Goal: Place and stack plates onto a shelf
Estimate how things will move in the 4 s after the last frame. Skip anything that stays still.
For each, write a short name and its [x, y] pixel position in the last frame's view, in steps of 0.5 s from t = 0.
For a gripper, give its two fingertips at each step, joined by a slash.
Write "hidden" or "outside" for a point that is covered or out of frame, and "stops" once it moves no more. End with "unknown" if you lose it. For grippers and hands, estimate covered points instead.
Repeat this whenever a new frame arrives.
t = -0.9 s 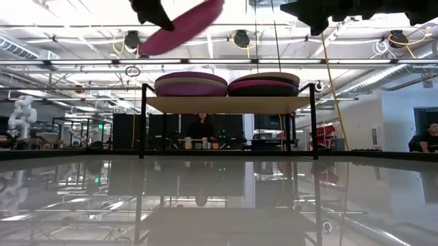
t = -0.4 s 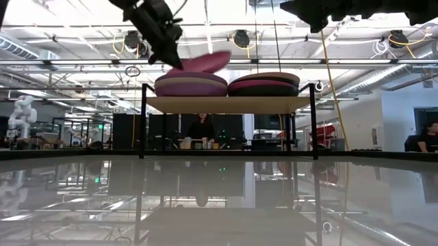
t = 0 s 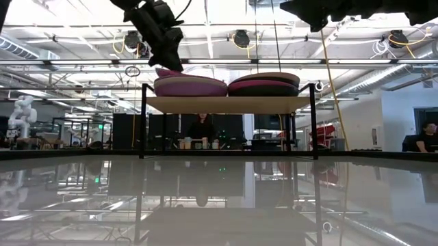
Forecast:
robot's left gripper: [180, 74]/[182, 71] [174, 50]/[177, 45] outside outside [106, 31]/[106, 31] [109, 51]/[109, 51] [109, 57]/[108, 57] stops
robot's right gripper: outside/[280, 5] outside/[286, 4] outside [346, 4]/[345, 5] [346, 32]/[346, 32] [346, 43]/[346, 43] stops

